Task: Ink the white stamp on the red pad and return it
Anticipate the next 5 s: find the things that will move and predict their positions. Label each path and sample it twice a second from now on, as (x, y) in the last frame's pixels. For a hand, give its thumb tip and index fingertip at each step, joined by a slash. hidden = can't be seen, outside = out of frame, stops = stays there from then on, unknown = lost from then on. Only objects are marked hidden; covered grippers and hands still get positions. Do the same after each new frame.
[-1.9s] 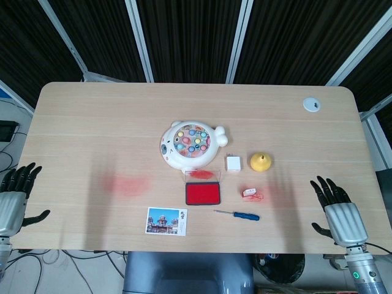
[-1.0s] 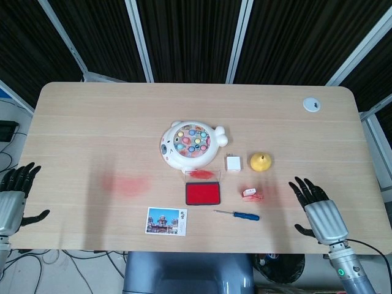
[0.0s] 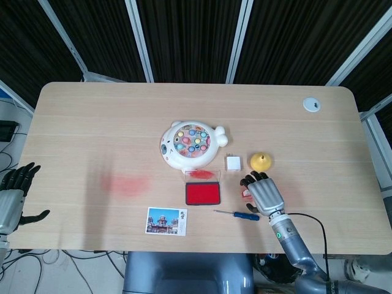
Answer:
small white stamp: (249, 192) (249, 192) (249, 192) (249, 193) (247, 194) (238, 198) (228, 200) (214, 197) (203, 194) stops
right robot hand: (247, 205)/(241, 183) (246, 200)/(242, 186) (248, 198)/(245, 186) (249, 196)/(247, 188) (248, 196)/(247, 189) (239, 200)/(237, 194) (228, 203)/(227, 197) (214, 200)/(213, 193) (203, 197)/(203, 190) stops

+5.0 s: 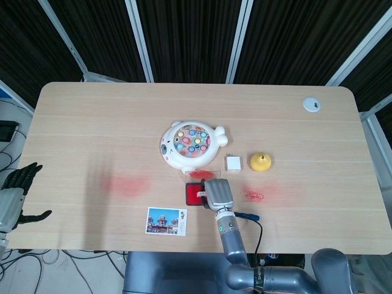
small white stamp: (203, 194) (203, 192) (203, 193) (205, 193) (219, 187) (238, 187) (246, 190) stops
right robot hand: (203, 197)/(203, 190) (203, 195)/(203, 188) (204, 196)/(203, 189) (206, 196)/(205, 189) (219, 190)/(219, 183) (238, 190)/(238, 184) (246, 193)/(246, 186) (246, 195)/(246, 188) stops

